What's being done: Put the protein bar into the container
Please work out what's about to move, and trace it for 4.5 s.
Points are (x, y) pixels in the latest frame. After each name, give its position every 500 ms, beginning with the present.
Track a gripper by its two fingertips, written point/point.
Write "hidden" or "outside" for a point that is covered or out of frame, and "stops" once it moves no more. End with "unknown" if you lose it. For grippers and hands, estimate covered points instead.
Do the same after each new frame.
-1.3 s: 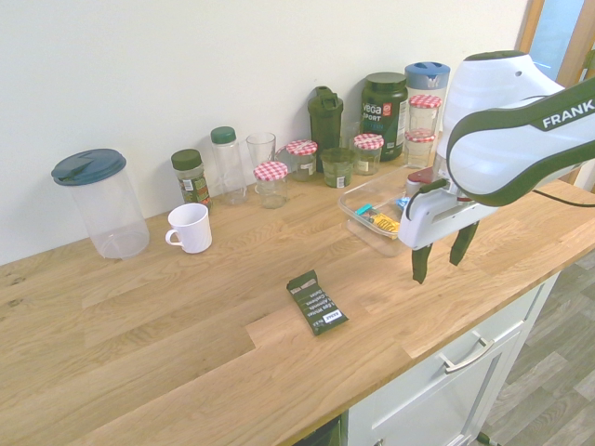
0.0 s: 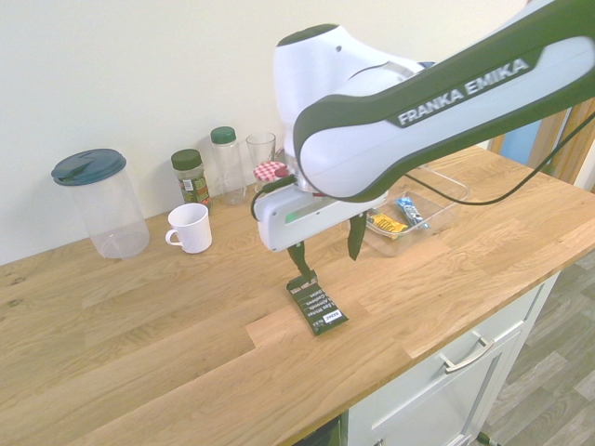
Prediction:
dark green protein bar: (317, 303) (317, 303) (317, 303) (317, 302) (317, 301) (321, 279) (392, 205) (394, 202) (386, 209) (395, 213)
robot gripper: (311, 282)/(354, 259) (298, 294)/(341, 273) (285, 306)/(327, 286) (292, 302)/(324, 287) (297, 299)/(319, 287) (300, 277)/(323, 265) (371, 199)/(393, 189) (373, 198)/(395, 190) (367, 204)/(388, 196) (376, 210)/(395, 202)

